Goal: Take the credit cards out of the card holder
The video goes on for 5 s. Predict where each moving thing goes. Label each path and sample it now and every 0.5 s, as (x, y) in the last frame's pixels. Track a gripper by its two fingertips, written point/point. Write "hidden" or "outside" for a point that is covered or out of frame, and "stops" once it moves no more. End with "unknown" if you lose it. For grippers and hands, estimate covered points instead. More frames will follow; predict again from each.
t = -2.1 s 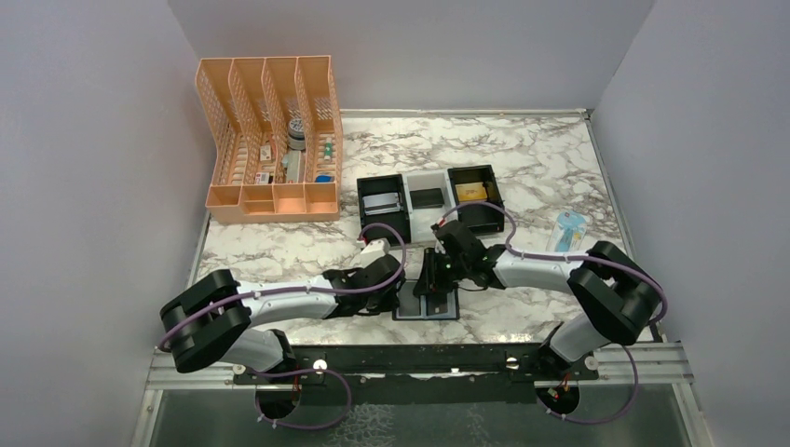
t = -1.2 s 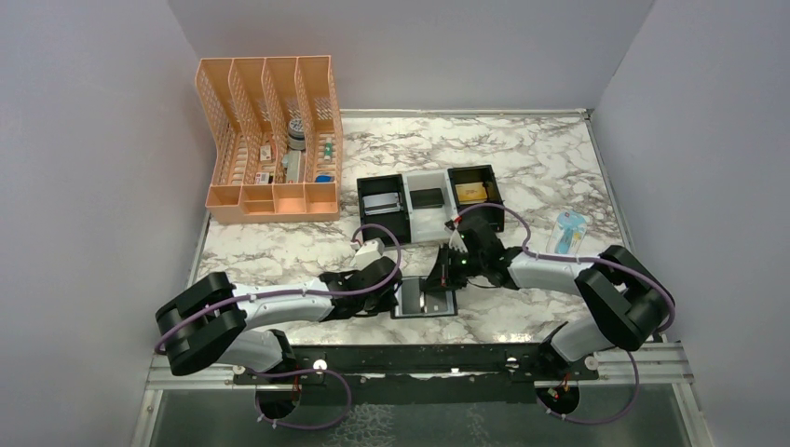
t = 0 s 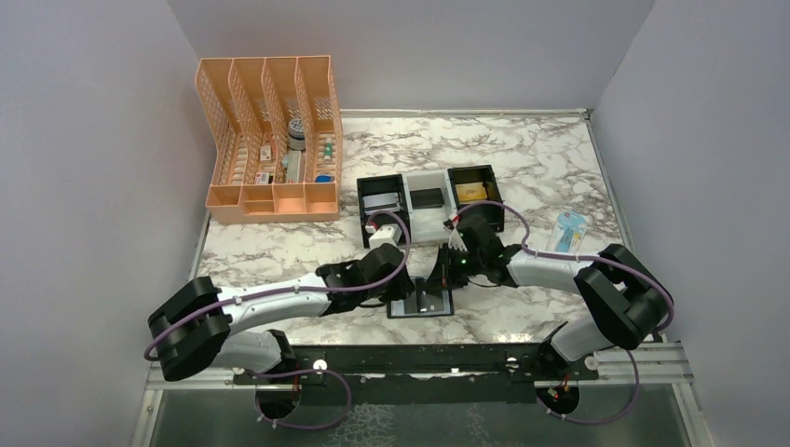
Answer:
black credit card: (431, 295) (429, 295) (428, 294) (427, 294) (427, 294) (427, 294) (426, 293) (425, 293) (427, 280) (437, 247) (442, 214)
robot's left gripper: (407, 286)/(413, 286) (404, 298)/(405, 298) (403, 297)/(403, 297) (403, 297)/(403, 297) (403, 297)/(403, 297) (403, 298)/(403, 298) (403, 297)/(403, 297) (401, 298)/(401, 298) (395, 296)/(400, 295) (377, 275)/(396, 274) (335, 259)/(369, 254)
robot's right gripper: (425, 287)/(426, 287) (424, 288)/(426, 288) (421, 289)/(425, 290) (419, 294)/(420, 294) (420, 290)/(423, 291) (420, 291)/(421, 292) (424, 289)/(425, 289) (425, 288)/(426, 288) (428, 278)/(429, 278) (443, 249)/(444, 249) (447, 211)/(448, 210)

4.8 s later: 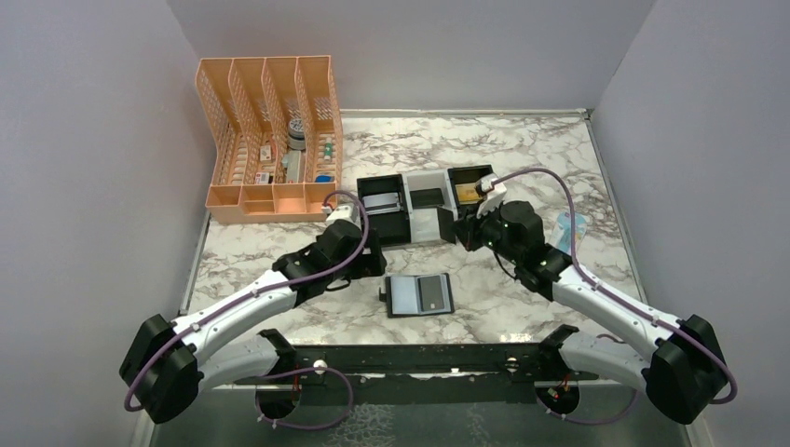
black credit card: (447, 225) (436, 196) (422, 200) hidden hidden hidden hidden hidden (426, 198) stops
robot's left gripper: (351, 264)/(384, 261) (323, 260)/(358, 255) (314, 251)/(351, 249) (297, 245)/(335, 241) (295, 244)/(333, 240) (295, 245)/(333, 240) (295, 246)/(333, 242) (296, 246)/(334, 242) (297, 246)/(335, 243) stops
robot's right gripper: (450, 224)/(451, 223) (439, 198)/(440, 197) (434, 203)/(435, 202) (423, 185)/(424, 184) (424, 188)/(424, 186) (424, 193)/(425, 189) (423, 200)/(425, 190) (424, 202)/(426, 193) (423, 189)/(428, 178) (443, 194)/(458, 187) (447, 227)/(461, 227)

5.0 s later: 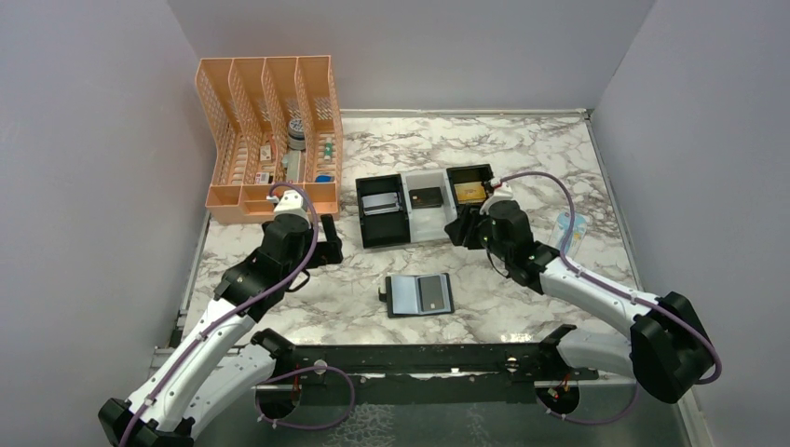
robot's left gripper: (302, 244)/(339, 240) (325, 245)/(359, 245) (389, 264)/(412, 267) (409, 283)/(424, 284) (410, 288)/(420, 288) (411, 292)/(419, 292) (413, 291)/(421, 291) (416, 290)/(424, 290) stops
robot's right gripper: (447, 227)/(461, 227) (437, 250)/(450, 249) (435, 267)/(445, 266) (440, 276)/(447, 276) (443, 281)/(447, 281) (441, 289)/(444, 289) (440, 279)/(444, 279) (439, 297)/(442, 297) (441, 295)/(445, 295) stops

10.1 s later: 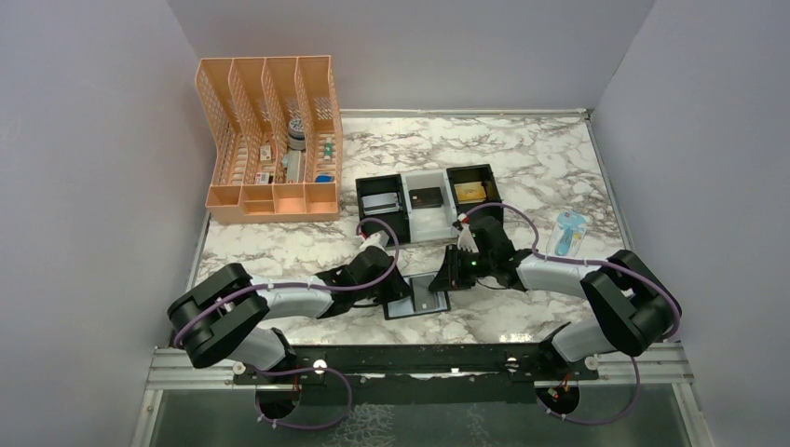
black credit card: (423, 293) (423, 293) (421, 294) (421, 294) (421, 294) (421, 294) (420, 294) (419, 295) (418, 296) (416, 296) (408, 297)
robot's left gripper: (408, 291)/(412, 290) (414, 291)/(414, 291) (409, 292)/(409, 292) (409, 292)/(409, 292) (408, 292)/(410, 292) (408, 293)/(411, 293) (408, 293)/(408, 293) (407, 294)/(407, 294) (400, 297)/(403, 296) (404, 296)/(406, 295) (393, 296)/(393, 296)

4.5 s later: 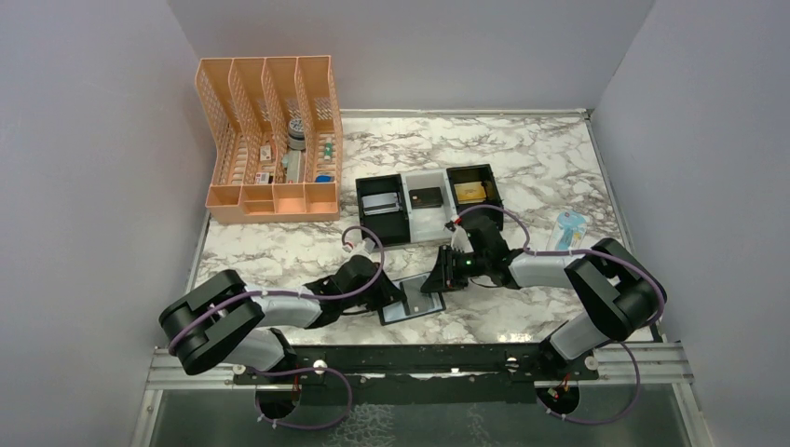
black credit card: (416, 296) (407, 298) (399, 299) (397, 299) (397, 299) (397, 299) (397, 299) (396, 298) (392, 294) (394, 283) (405, 266)
robot's left gripper: (404, 296)/(405, 296) (393, 296)/(393, 296) (391, 297)/(391, 296) (391, 297)/(394, 296) (393, 297)/(401, 292) (399, 297)/(404, 295) (400, 297)/(400, 297) (395, 295)/(395, 295) (386, 295)/(386, 295) (390, 280)/(390, 280) (402, 261)/(402, 261)
robot's right gripper: (422, 289)/(426, 290) (423, 289)/(426, 290) (421, 280)/(427, 280) (415, 295)/(421, 295) (415, 294)/(419, 294) (414, 294)/(417, 295) (414, 294)/(417, 294) (418, 290)/(422, 290) (418, 274)/(430, 273) (422, 263)/(442, 263) (437, 256)/(447, 255)

